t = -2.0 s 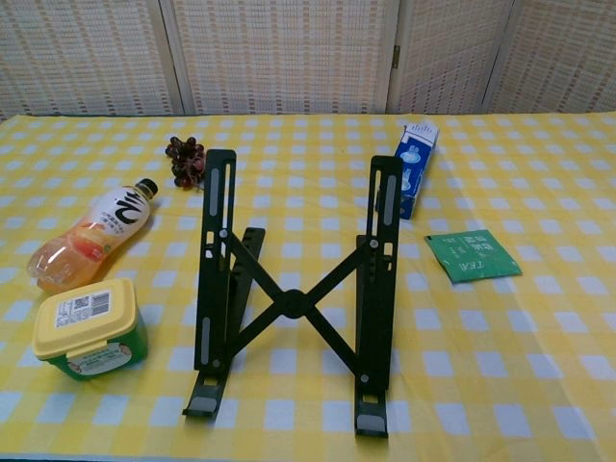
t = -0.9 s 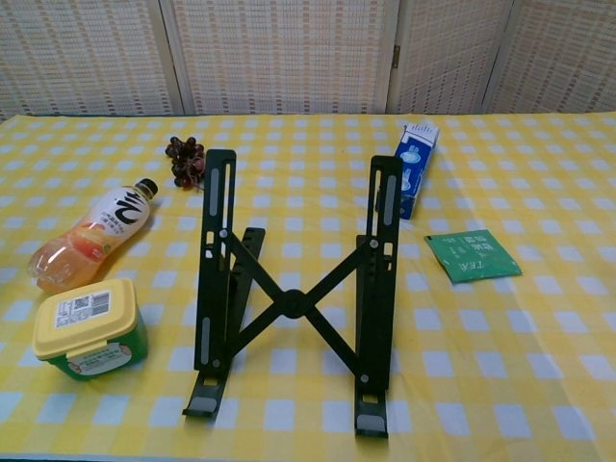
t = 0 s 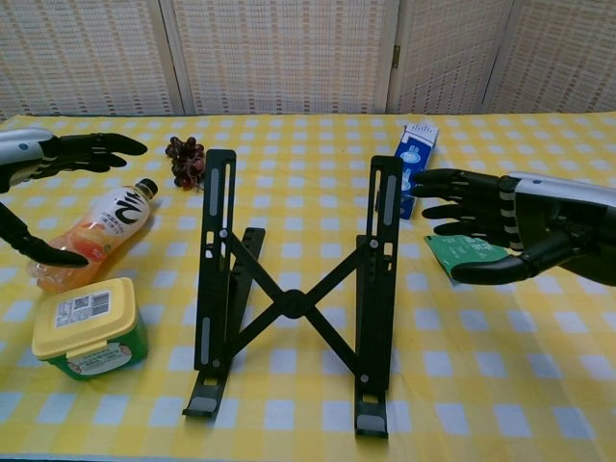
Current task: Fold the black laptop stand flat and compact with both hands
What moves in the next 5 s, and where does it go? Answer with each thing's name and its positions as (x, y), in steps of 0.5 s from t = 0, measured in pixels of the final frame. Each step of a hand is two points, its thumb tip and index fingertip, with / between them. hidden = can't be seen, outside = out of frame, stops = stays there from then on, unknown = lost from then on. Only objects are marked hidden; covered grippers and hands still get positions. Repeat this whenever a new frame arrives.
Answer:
black folding laptop stand: (294, 292) (293, 291) (289, 291) (277, 298) (274, 306) (270, 314) (266, 321) (263, 328) (264, 330) (276, 315) (281, 311)
left robot hand: (87, 262)/(146, 150) (89, 272)/(149, 160) (111, 297)/(174, 180) (140, 339)/(209, 236) (166, 360)/(217, 278) (175, 363)/(213, 297) (176, 364)/(212, 301) (179, 364)/(213, 302) (183, 365)/(215, 303) (197, 341)/(233, 283) (199, 339)/(231, 285)
right robot hand: (452, 273)/(413, 178) (380, 267)/(355, 177) (399, 290)/(344, 173) (417, 338)/(326, 185) (432, 373)/(325, 202) (430, 412)/(316, 233) (411, 415)/(311, 257) (414, 389)/(327, 283) (418, 399)/(333, 300) (421, 416)/(333, 299) (421, 405)/(330, 276)

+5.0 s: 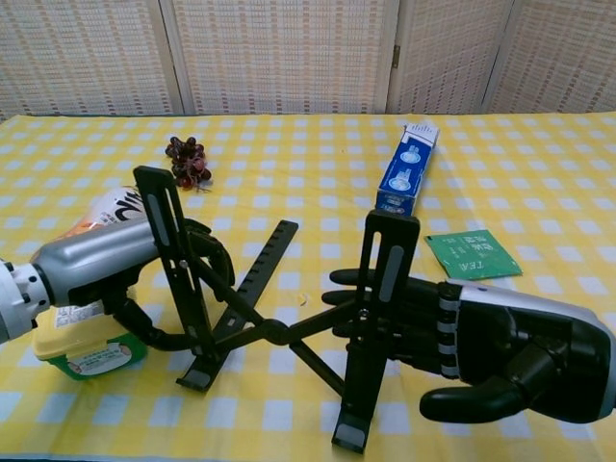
black folding laptop stand: (281, 311) (283, 308) (278, 308) (269, 316) (267, 318) (272, 313) (290, 298) (298, 316) (300, 320) stops
left robot hand: (199, 339)/(231, 285) (196, 336)/(226, 286) (195, 336)/(223, 288) (193, 339)/(222, 298) (188, 336)/(223, 297) (175, 322)/(212, 266) (154, 288)/(197, 188) (151, 249)/(199, 153) (184, 242)/(242, 158) (221, 249)/(280, 173) (239, 255)/(296, 182)
right robot hand: (421, 405)/(330, 276) (412, 340)/(321, 209) (413, 336)/(322, 205) (415, 359)/(323, 219) (399, 392)/(322, 236) (375, 357)/(325, 215) (371, 295)/(345, 176) (444, 191)/(437, 87) (473, 212)/(438, 128) (450, 300)/(414, 251) (418, 336)/(388, 302)

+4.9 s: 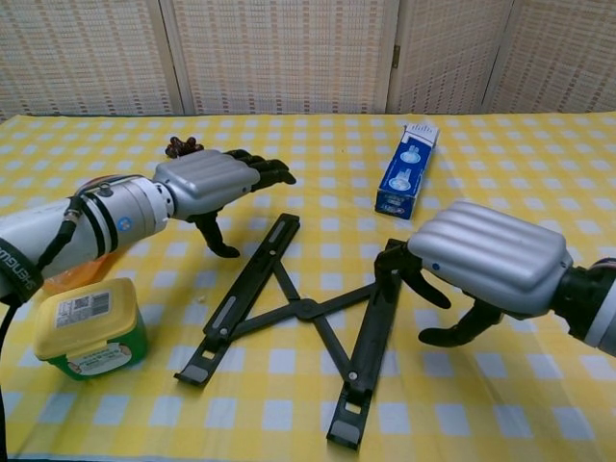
black folding laptop stand: (300, 320) (300, 320) (300, 320) (301, 322) (299, 324) (302, 326) (299, 329) (299, 329) (302, 329) (308, 321) (302, 307)
left robot hand: (239, 255)/(295, 182) (244, 258)/(297, 186) (247, 262)/(299, 189) (250, 267)/(302, 193) (260, 276)/(310, 201) (269, 280)/(319, 202) (253, 262)/(300, 184) (222, 239)/(265, 159) (203, 231)/(244, 150) (197, 227)/(236, 147) (187, 217)/(225, 136)
right robot hand: (420, 336)/(389, 301) (410, 336)/(381, 303) (393, 341)/(367, 310) (382, 338)/(354, 307) (367, 330)/(339, 299) (353, 324)/(320, 293) (356, 329)/(302, 289) (364, 349)/(269, 305) (361, 354)/(253, 313) (348, 338)/(273, 311) (332, 319)/(271, 299)

